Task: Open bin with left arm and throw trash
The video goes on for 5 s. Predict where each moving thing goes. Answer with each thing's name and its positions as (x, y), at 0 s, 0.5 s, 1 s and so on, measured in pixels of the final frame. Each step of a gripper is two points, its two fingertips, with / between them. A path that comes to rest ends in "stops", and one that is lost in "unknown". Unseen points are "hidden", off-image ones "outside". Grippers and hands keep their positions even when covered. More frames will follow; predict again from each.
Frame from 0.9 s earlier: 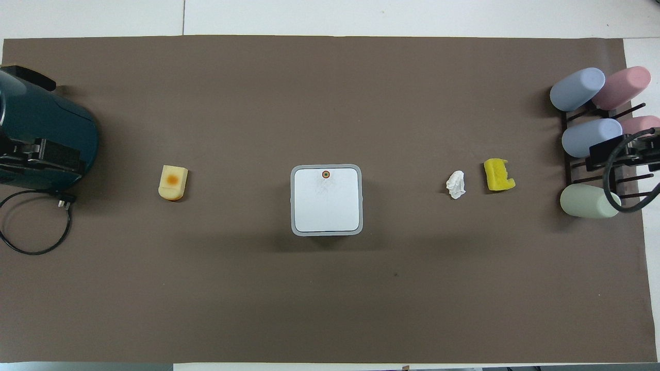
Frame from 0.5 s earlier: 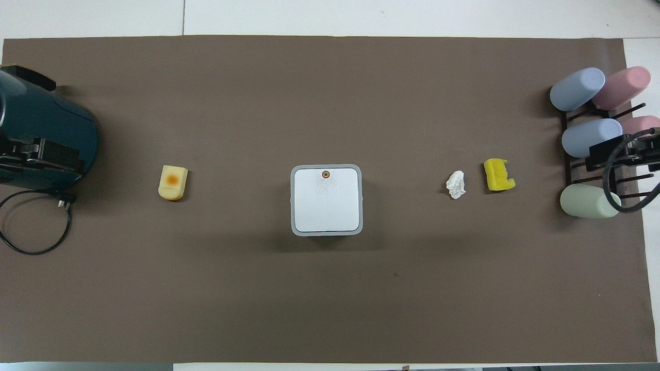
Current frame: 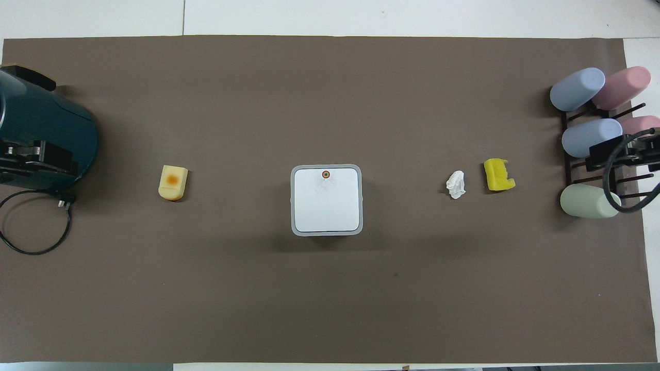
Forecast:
white bin lid: (326, 200) (326, 200) (326, 200) (326, 200) (326, 200) (326, 209) (326, 226) stops
bright yellow scrap: (498, 175) (498, 175) (498, 175) (498, 175) (498, 175) (498, 175) (494, 171) (478, 153) (403, 162) (334, 187) hidden
left gripper: (75, 161)/(75, 169) (115, 159)/(115, 168) (228, 170)/(226, 177) (333, 186)/(331, 192) (335, 189)/(332, 196) (304, 204)/(301, 212) (229, 192)/(228, 202) (147, 172)/(146, 182) (126, 153)/(125, 162) (166, 150)/(165, 159) (187, 165)/(184, 180)
right gripper: (588, 153)/(590, 164) (586, 151)/(588, 163) (559, 146)/(561, 157) (493, 144)/(495, 155) (484, 153)/(487, 166) (487, 164)/(493, 180) (485, 160)/(490, 177) (468, 140)/(474, 155) (394, 146)/(396, 161) (326, 173)/(325, 189) (324, 169)/(323, 188)

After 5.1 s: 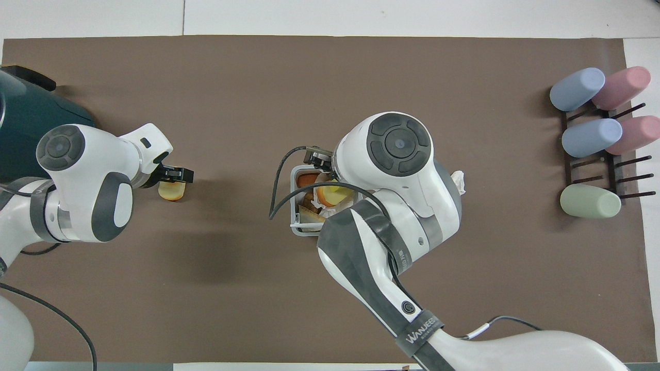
pale yellow bread piece: (173, 182) (184, 174) (244, 175) (321, 194) (317, 198) stops
crumpled white paper: (456, 184) hidden hidden (456, 184) (456, 184) hidden (385, 172) (332, 188) (323, 190) stops
left gripper: (189, 169)/(186, 187) (197, 163)/(194, 177) (259, 162)/(257, 174) (338, 181)/(335, 194) (336, 183)/(333, 197) (291, 173)/(291, 186) (184, 155)/(183, 167) (107, 157)/(106, 169) (73, 163)/(72, 174) (60, 169)/(59, 179) (58, 171)/(57, 182)
right gripper: (324, 165)/(322, 184) (401, 137)/(402, 153) (443, 157)/(448, 173) (452, 171)/(457, 188) (453, 172)/(458, 185) (448, 160)/(452, 170) (384, 157)/(386, 168) (333, 176)/(332, 186) (354, 162)/(351, 176) (433, 126)/(434, 139) (528, 147)/(530, 161)

